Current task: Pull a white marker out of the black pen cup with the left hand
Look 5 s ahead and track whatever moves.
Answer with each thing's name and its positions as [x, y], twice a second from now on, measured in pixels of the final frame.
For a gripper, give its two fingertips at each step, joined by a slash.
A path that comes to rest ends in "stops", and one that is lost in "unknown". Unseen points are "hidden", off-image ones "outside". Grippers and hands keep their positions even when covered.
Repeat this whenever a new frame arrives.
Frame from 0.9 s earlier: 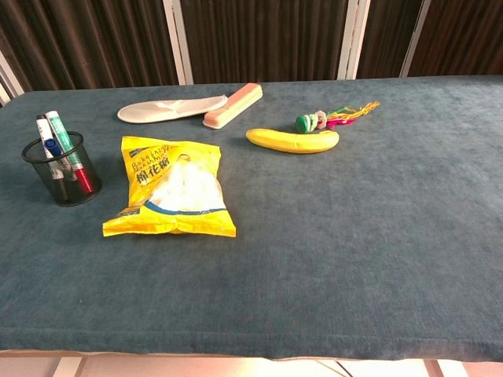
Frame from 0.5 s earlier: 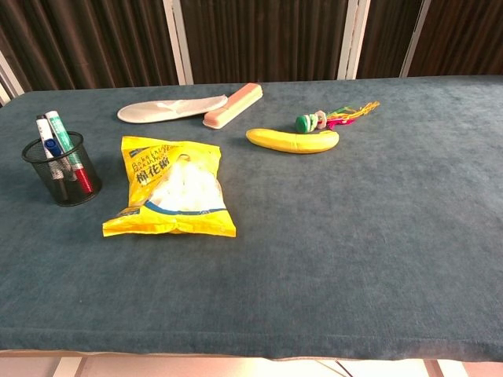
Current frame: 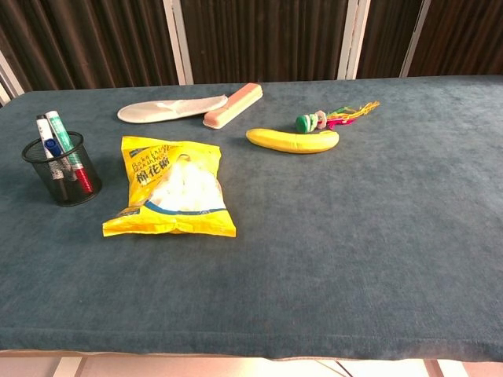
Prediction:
white marker with blue cap: [61, 161] [61, 161] [61, 161] [62, 161] [63, 161] [62, 157] [50, 139] [11, 115] [1, 142] [29, 150] [73, 159]
black gripper with orange fingertips: outside [33, 133]/[20, 159] [49, 131]/[41, 155] [61, 133]/[57, 152] [65, 137]/[62, 153] [61, 135]/[61, 148] [46, 118]/[46, 132] outside outside [12, 123]/[10, 143] [50, 135]/[49, 152]

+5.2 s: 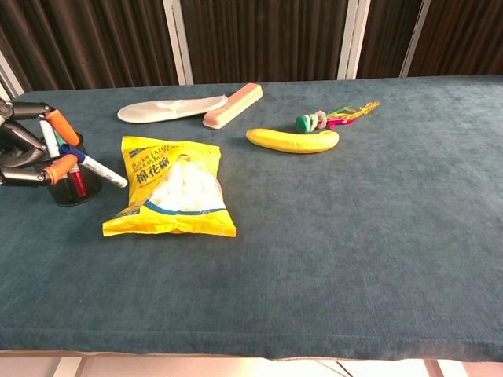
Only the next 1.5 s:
white marker with blue cap: [94, 166] [83, 182] [68, 216] [69, 217]
black gripper with orange fingertips: [75, 143]/[75, 158] [66, 166]/[66, 181] [61, 181]/[49, 210] outside

